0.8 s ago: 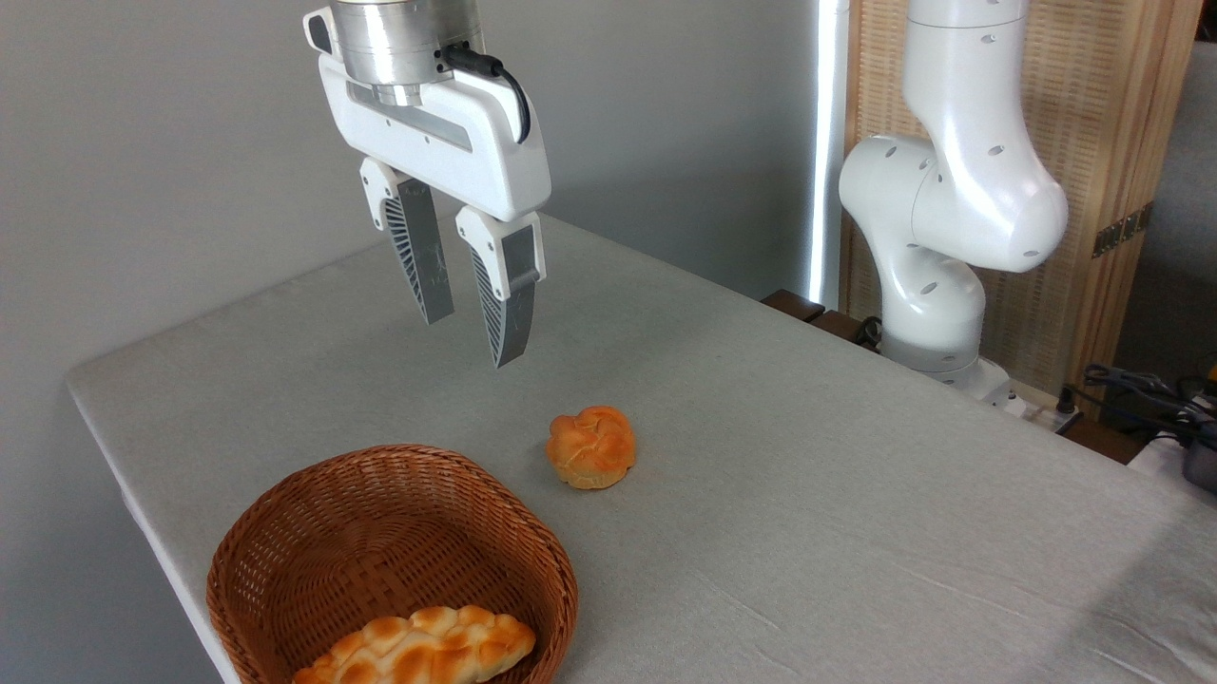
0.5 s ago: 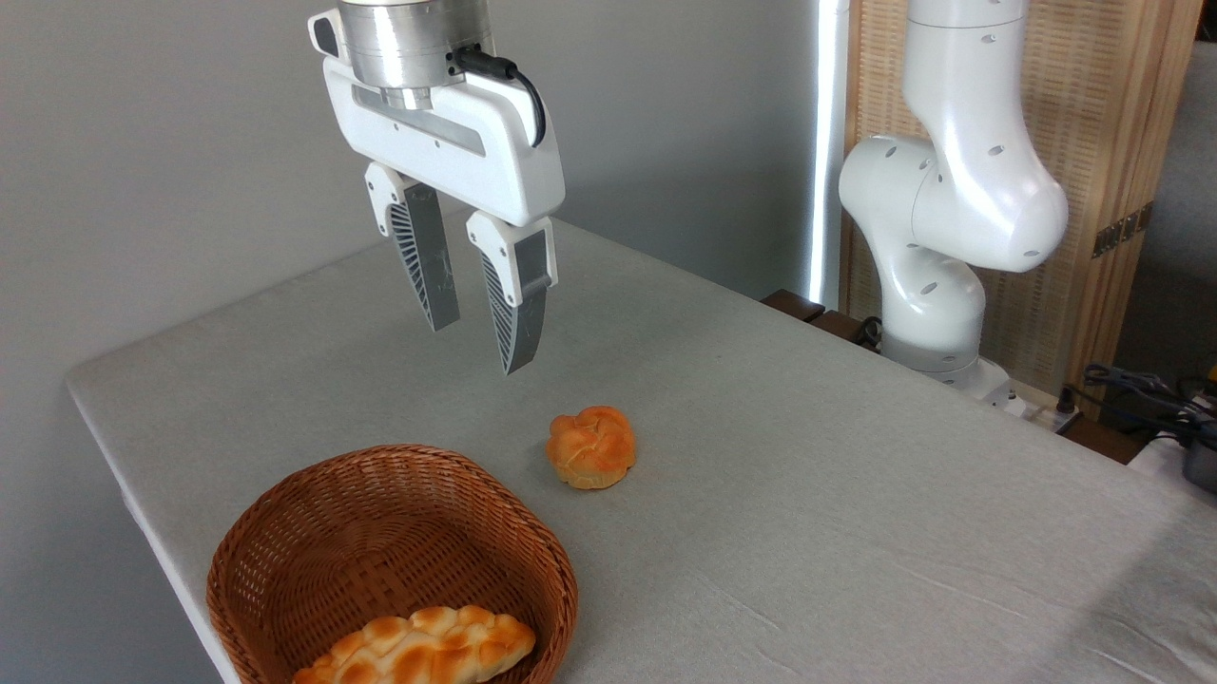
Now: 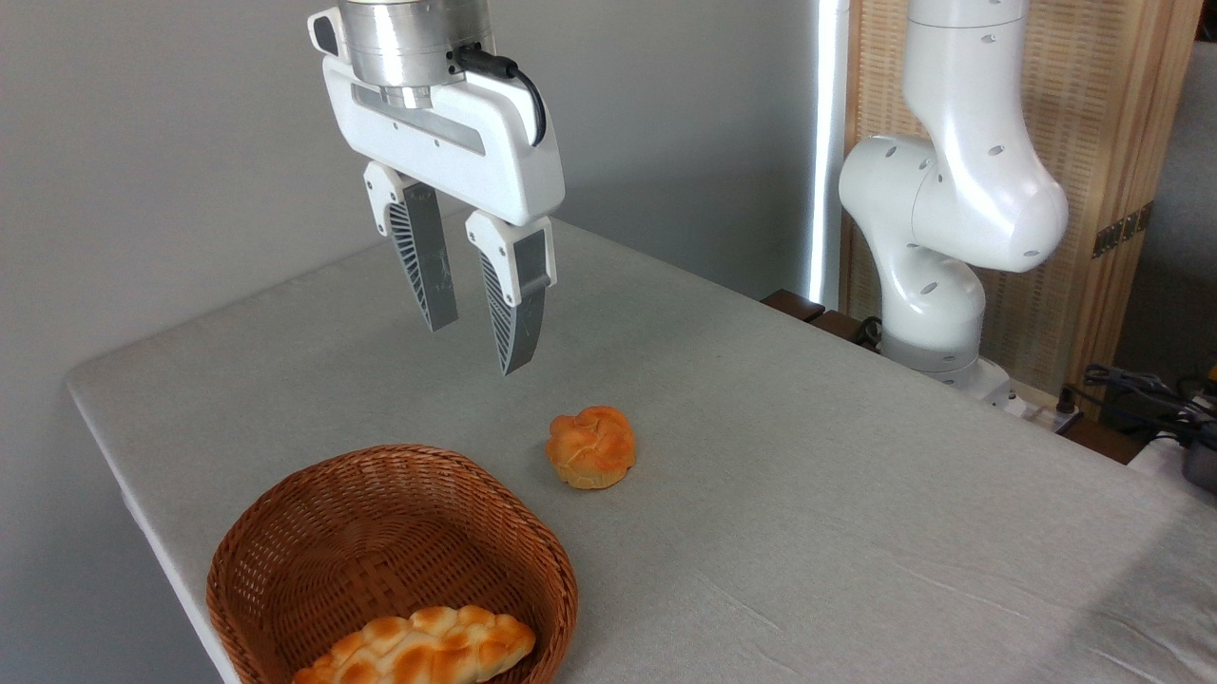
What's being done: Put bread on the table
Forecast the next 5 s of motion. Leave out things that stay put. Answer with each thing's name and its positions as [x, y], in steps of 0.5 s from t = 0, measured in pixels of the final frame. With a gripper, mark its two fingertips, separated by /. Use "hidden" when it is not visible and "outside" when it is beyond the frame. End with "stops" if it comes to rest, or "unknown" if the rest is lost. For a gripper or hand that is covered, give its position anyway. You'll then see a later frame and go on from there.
long braided bread: [415, 652] [415, 652] [415, 652] [415, 652] [415, 652] [419, 629] [425, 590] [432, 551] [637, 493] [693, 487] [689, 491]
robot gripper: [443, 327]/[517, 371] [405, 404]/[478, 456] [399, 475]/[460, 529] [413, 542]/[457, 594] [428, 608]/[454, 658] [437, 609]/[459, 655] [442, 565]/[469, 607] [448, 522]/[479, 559] [643, 455]/[683, 493] [697, 451]/[739, 489] [692, 453]/[740, 501]

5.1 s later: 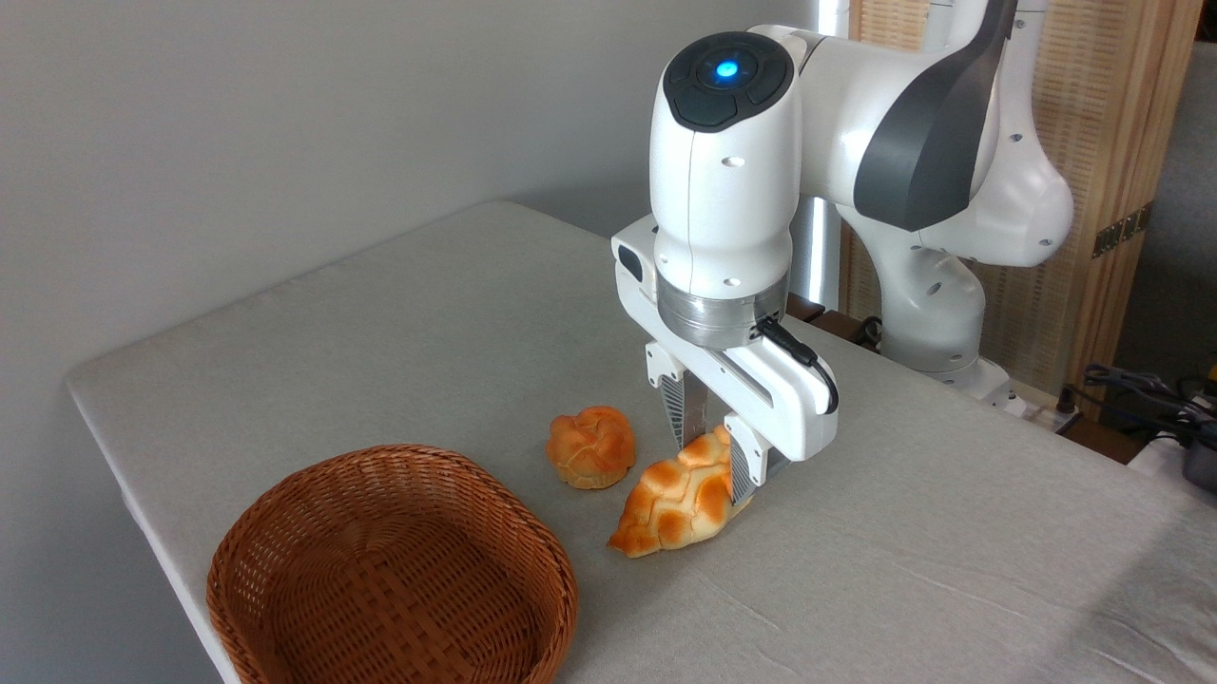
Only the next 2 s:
long braided bread: [688, 492] [712, 506] [726, 515] stops
robot gripper: [690, 452]/[740, 503] [669, 440]/[730, 502] [594, 390]/[665, 452] [473, 338]/[545, 385] [446, 340]/[517, 383]

